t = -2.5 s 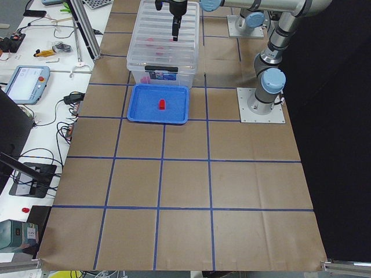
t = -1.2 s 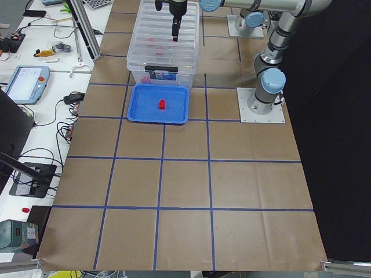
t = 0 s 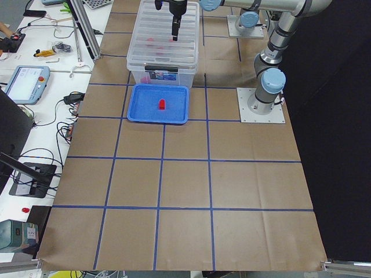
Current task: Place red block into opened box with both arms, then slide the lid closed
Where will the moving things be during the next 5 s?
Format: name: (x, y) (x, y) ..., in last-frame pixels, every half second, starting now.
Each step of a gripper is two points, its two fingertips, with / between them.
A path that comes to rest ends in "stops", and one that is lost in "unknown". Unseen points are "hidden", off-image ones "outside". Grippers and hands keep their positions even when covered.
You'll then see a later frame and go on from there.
clear ribbed plastic lid: (165, 31) (165, 31) (166, 29) (166, 27) (167, 24) (167, 22) (167, 19) (168, 16) (168, 15) stops
robot's left gripper: (175, 41)/(178, 30) (175, 41)/(178, 30) (175, 41)/(178, 30) (175, 41)/(177, 29) (174, 42)/(177, 31) (170, 47)/(179, 36) (166, 57)/(181, 49) (160, 77)/(177, 71) (152, 91)/(168, 88) (151, 99)/(167, 97) (153, 104)/(168, 102)
robot's right gripper: outside (174, 5)/outside (176, 5)/outside (176, 3)/outside outside outside outside outside outside outside outside

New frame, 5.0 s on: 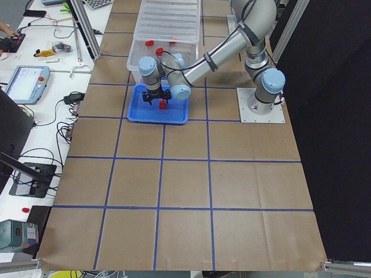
red block: (162, 104) (162, 104) (160, 104) (158, 100) (156, 91) (158, 76) (159, 60) hidden hidden hidden hidden
robot's left gripper: (153, 104)/(168, 102) (155, 105)/(169, 103) (156, 105)/(168, 104) (157, 104)/(163, 104) (156, 92)/(161, 92) (155, 64)/(161, 63) (157, 54)/(163, 54) (162, 63)/(168, 63) (166, 71)/(171, 70) stops

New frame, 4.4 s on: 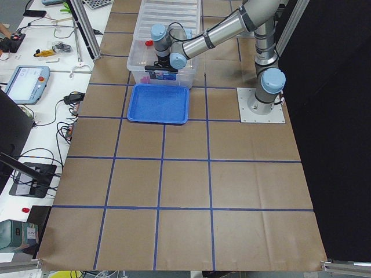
robot's left gripper: (166, 74)/(172, 73) (166, 73)/(172, 73) (167, 74)/(172, 73) (163, 71)/(175, 70) (161, 55)/(175, 54) (168, 41)/(183, 37) (171, 41)/(184, 32) (172, 41)/(177, 30) (179, 42)/(180, 31) stops

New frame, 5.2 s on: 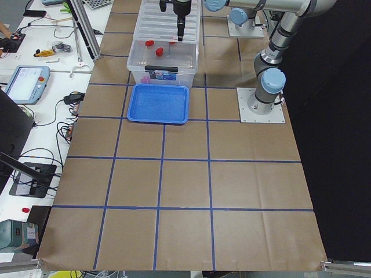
clear ribbed plastic lid: (169, 13) (168, 14) (168, 16) (167, 18) (167, 21) (166, 25) (166, 27) (165, 30) stops
robot's right gripper: outside outside outside outside outside outside (178, 2)/outside (177, 3)/outside outside outside outside

